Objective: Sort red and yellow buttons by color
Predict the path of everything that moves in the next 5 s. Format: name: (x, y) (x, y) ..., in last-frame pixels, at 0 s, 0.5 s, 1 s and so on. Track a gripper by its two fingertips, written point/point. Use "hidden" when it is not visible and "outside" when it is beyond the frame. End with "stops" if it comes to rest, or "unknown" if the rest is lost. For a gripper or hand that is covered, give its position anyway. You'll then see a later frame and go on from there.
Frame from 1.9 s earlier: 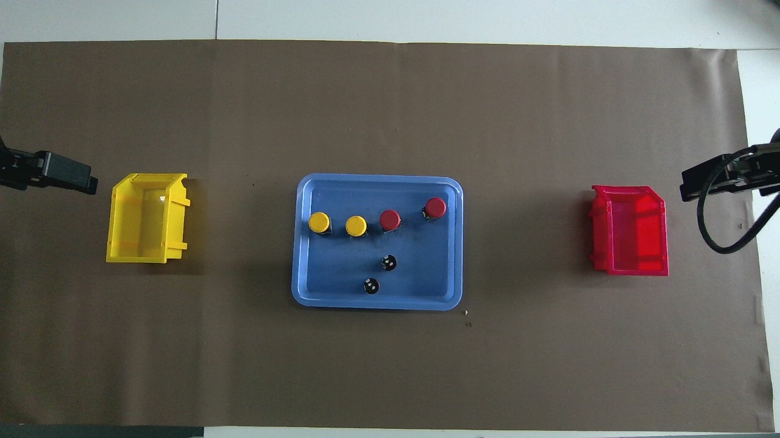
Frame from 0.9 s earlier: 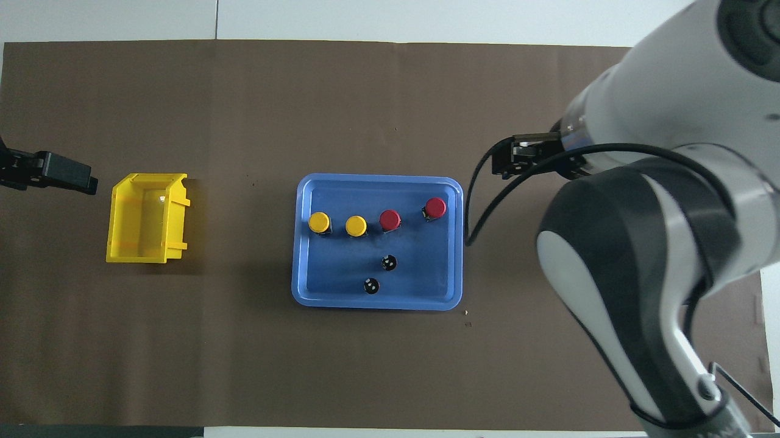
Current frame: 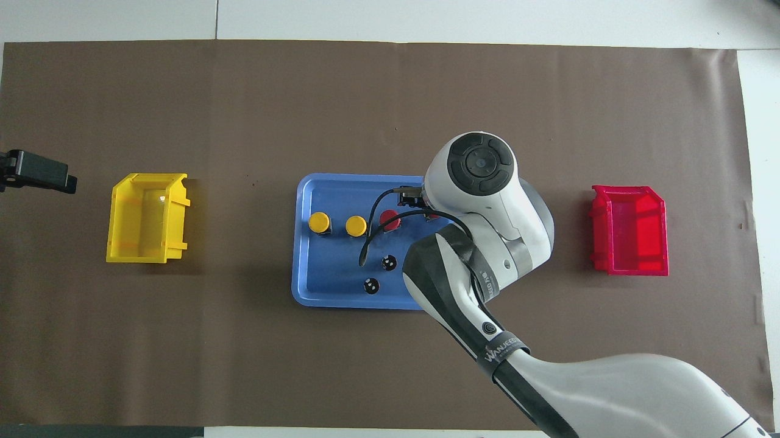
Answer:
red push button: (435, 208) hidden hidden hidden (639, 228) (632, 246) (630, 250) (631, 250) hidden hidden hidden
yellow push button: (319, 223) (319, 223) (319, 223) (319, 223) (319, 223) (319, 223) (319, 223) (319, 223) (319, 223) (275, 223) (193, 223)
robot's left gripper: (69, 184)/(1, 183) (74, 184)/(6, 182) (81, 187)/(15, 184) (249, 195)/(194, 199) (329, 214)/(284, 219) (332, 223)/(290, 227) (328, 221)/(295, 224) (328, 221)/(296, 225) (324, 219)/(305, 222) (283, 208)/(261, 211) (109, 199)/(85, 201)
robot's right gripper: (456, 206)/(414, 205) (453, 207)/(419, 208) (449, 202)/(429, 202) (595, 189)/(572, 194) (667, 216)/(646, 222) (654, 239)/(635, 245) (644, 244)/(625, 249) (686, 213)/(638, 229) (584, 194)/(530, 201) (498, 171)/(442, 168) (420, 198)/(369, 196)

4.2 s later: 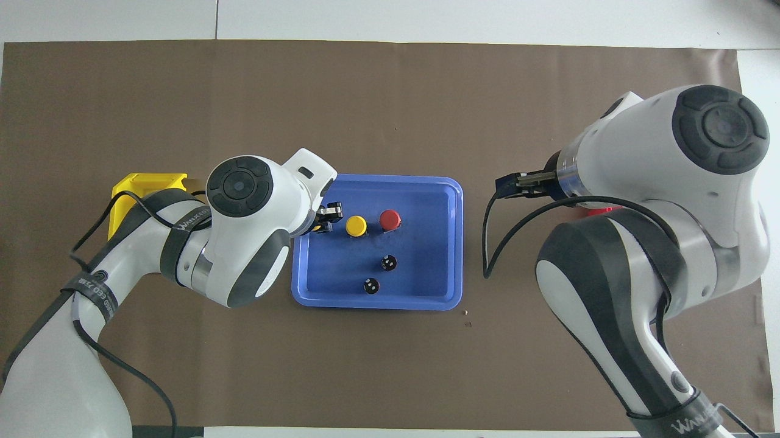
red push button: (390, 220) hidden hidden hidden hidden hidden (576, 181) (618, 191) (635, 204) (629, 216) (631, 217)
yellow push button: (319, 223) (237, 223) (155, 223) (140, 231) (144, 238) (144, 238) (144, 238) hidden hidden (144, 238) (144, 238)
robot's left gripper: (321, 218)/(302, 221) (184, 191)/(160, 194) (115, 215)/(93, 215) (137, 230)/(117, 231) (148, 236)/(128, 237) (155, 233)/(113, 234) (114, 191)/(55, 191) (313, 191)/(262, 202) (381, 220)/(337, 231) (377, 216)/(334, 228) (372, 219)/(333, 229)
robot's right gripper: (560, 185)/(505, 188) (460, 178)/(406, 175) (416, 206)/(369, 206) (412, 212)/(374, 213) (409, 214)/(380, 215) (405, 214)/(386, 214) (524, 170)/(502, 176) (669, 170)/(650, 180) (650, 197)/(631, 206) (644, 205)/(626, 214) (688, 187)/(640, 206)

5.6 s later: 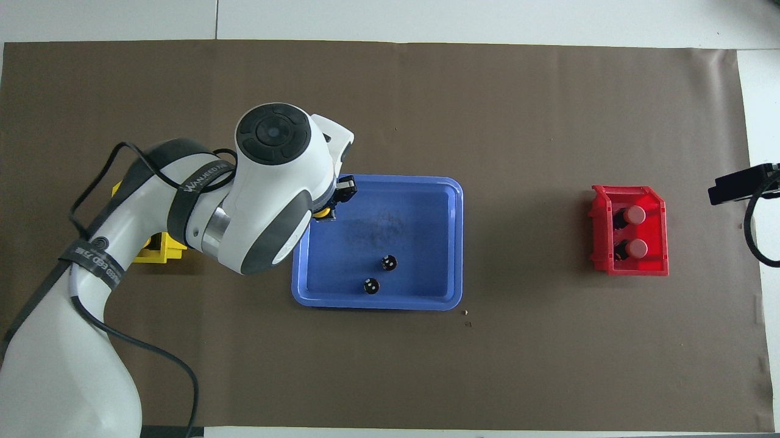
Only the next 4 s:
yellow push button: (323, 211) (192, 175) (123, 177) (134, 196) (146, 200) stops
robot's left gripper: (329, 203)/(308, 209) (171, 162)/(148, 163) (124, 170)/(102, 172) (134, 190)/(113, 192) (157, 200)/(137, 201) (156, 198)/(136, 199) (156, 194)/(129, 196) (135, 174)/(99, 176) (97, 160)/(32, 162)

